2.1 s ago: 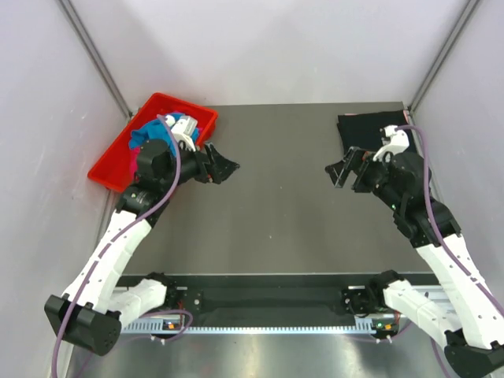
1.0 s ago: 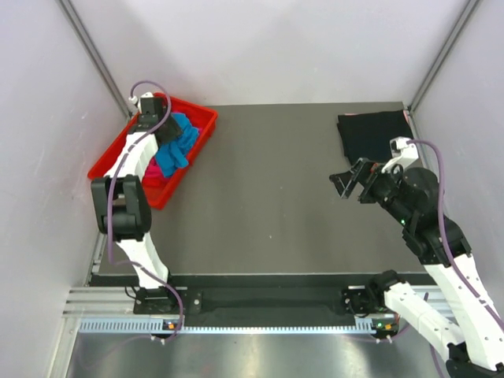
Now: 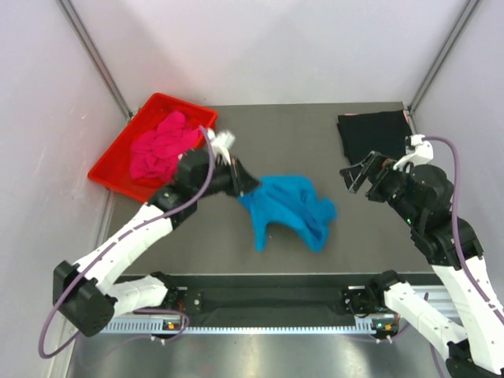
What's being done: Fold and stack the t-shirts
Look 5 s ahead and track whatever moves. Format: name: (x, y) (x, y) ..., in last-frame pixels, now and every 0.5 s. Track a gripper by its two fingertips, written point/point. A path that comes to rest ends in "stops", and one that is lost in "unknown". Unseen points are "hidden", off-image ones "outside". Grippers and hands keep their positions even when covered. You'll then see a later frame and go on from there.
blue t-shirt: (288, 209) (288, 221) (284, 228) (283, 230) (283, 230) (283, 227) (282, 219) (277, 212) stops
robot's left gripper: (261, 182)/(262, 182) (234, 205)/(249, 207) (226, 216)/(239, 215) (224, 216)/(238, 214) (225, 191)/(238, 186) (239, 191)/(247, 189) (239, 149)/(239, 149) (217, 185)/(217, 185) (217, 205)/(217, 205) (215, 166)/(215, 166) (209, 170)/(220, 169)
robot's right gripper: (342, 169)/(369, 175) (320, 197)/(345, 202) (301, 220)/(321, 223) (305, 204)/(327, 208) (349, 218)/(367, 233) (337, 224)/(352, 240) (351, 182)/(351, 182) (350, 214)/(350, 214) (347, 235)/(347, 235) (334, 220)/(336, 221) (341, 211)/(354, 218)

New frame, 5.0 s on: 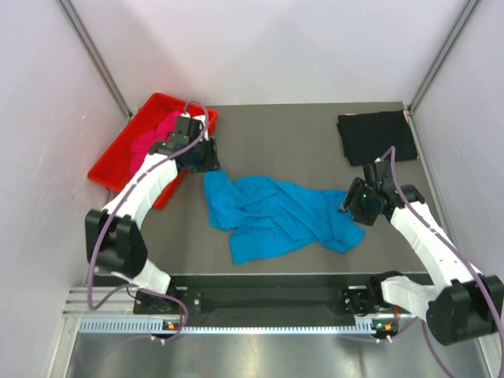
blue t-shirt: (277, 215) (278, 215) (279, 214) (280, 214) (280, 213) (281, 212) (282, 211) (283, 211) (283, 211) (283, 211) (284, 202)
robot's left gripper: (209, 170)/(220, 169) (224, 199)/(234, 197) (229, 197)/(237, 194) (208, 213)/(222, 207) (207, 222)/(220, 216) (207, 174)/(207, 174) (203, 182)/(203, 182) (212, 164)/(220, 162) (209, 215)/(219, 211) (211, 219)/(220, 212) (215, 216)/(215, 216)
robot's right gripper: (341, 211)/(354, 218) (361, 229)/(371, 237) (361, 230)/(369, 237) (366, 226)/(366, 226) (375, 204)/(375, 204) (394, 173)/(394, 173) (405, 177)/(405, 177) (402, 184)/(402, 184) (393, 185)/(393, 185) (391, 189)/(391, 189) (389, 188)/(389, 188)

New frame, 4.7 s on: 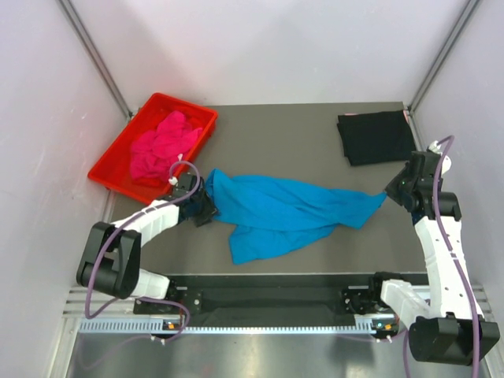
blue t-shirt: (283, 211) (284, 194) (306, 177) (319, 204) (301, 207) (312, 139) (322, 151) (321, 208) (296, 201) (285, 186) (287, 170)
robot's left gripper: (211, 220)/(219, 214) (212, 201)/(212, 201) (167, 102)/(167, 102) (154, 133)/(154, 133) (184, 117)/(184, 117) (198, 72)/(198, 72) (156, 91)/(156, 91) (177, 134)/(177, 134) (202, 130)/(202, 130) (203, 113)/(203, 113) (190, 107)/(190, 107)
robot's right gripper: (390, 189)/(390, 189) (389, 186)/(389, 186) (451, 102)/(451, 102) outside (441, 101)/(441, 101) (426, 43)/(426, 43) (485, 96)/(485, 96) outside (385, 91)/(385, 91) (351, 89)/(351, 89) (370, 95)/(370, 95)

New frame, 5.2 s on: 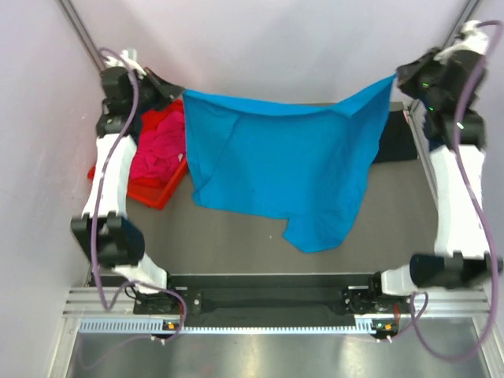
blue t-shirt: (291, 159) (306, 182) (311, 240) (297, 229) (276, 199) (275, 199) (275, 201) (289, 184) (304, 160) (324, 170) (333, 222)
robot's left gripper: (183, 89)/(183, 89) (153, 129)/(153, 129) (135, 122)/(135, 122) (183, 134)/(183, 134) (196, 122)/(196, 122) (192, 119)/(192, 119) (194, 133)/(194, 133) (183, 98)/(183, 98) (177, 75)/(177, 75) (163, 120)/(163, 120) (158, 134)/(158, 134)
robot's right gripper: (400, 68)/(400, 68) outside outside (392, 99)/(392, 99) (344, 102)/(344, 102) (357, 122)/(357, 122) (365, 138)/(365, 138) (418, 83)/(418, 83) (455, 46)/(455, 46) outside outside

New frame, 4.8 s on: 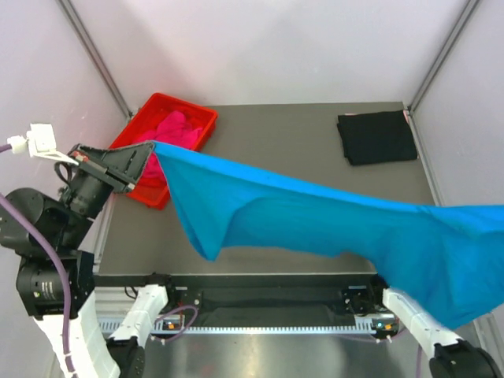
blue t-shirt: (350, 225) (296, 217) (273, 200) (272, 202) (273, 200) (281, 172) (315, 178) (286, 158) (308, 95) (296, 146) (285, 189)
robot's left gripper: (151, 139)/(151, 139) (184, 132)/(184, 132) (192, 125)/(192, 125) (189, 126)/(189, 126) (188, 121)/(188, 121) (173, 79)/(173, 79) (162, 87)/(162, 87) (177, 61)/(177, 61) (174, 47)/(174, 47) (189, 176)/(189, 176) (190, 214)/(190, 214)
robot's right gripper: outside (387, 88)/(387, 88) (345, 103)/(345, 103) (356, 127)/(356, 127) (370, 112)/(370, 112) (405, 74)/(405, 74) (471, 101)/(471, 101) (390, 27)/(390, 27) (429, 16)/(429, 16) (383, 192)/(383, 192) (404, 224)/(404, 224)

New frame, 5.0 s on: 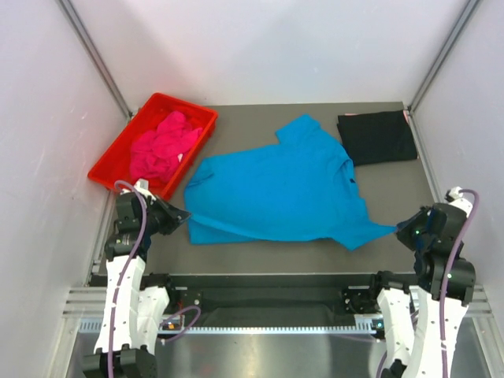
blue t-shirt: (285, 189) (284, 190) (281, 187) (278, 185) stops
robot's left gripper: (190, 214)/(190, 214) (189, 220)/(189, 220) (179, 222)/(179, 222) (179, 219)/(179, 219) (181, 217)/(181, 217) (187, 208)/(187, 208) (189, 206)/(189, 206) (183, 199)/(188, 195) (192, 219)/(198, 214) (195, 235)/(205, 227) (195, 235)/(204, 227)
robot's right gripper: (402, 224)/(402, 224) (398, 223)/(398, 223) (379, 204)/(379, 204) (365, 164)/(365, 164) (343, 157)/(343, 157) (361, 155)/(361, 155) (367, 152)/(367, 152) (343, 147)/(343, 147) (342, 155)/(358, 158) (351, 204)/(364, 210) (349, 208)/(361, 214)

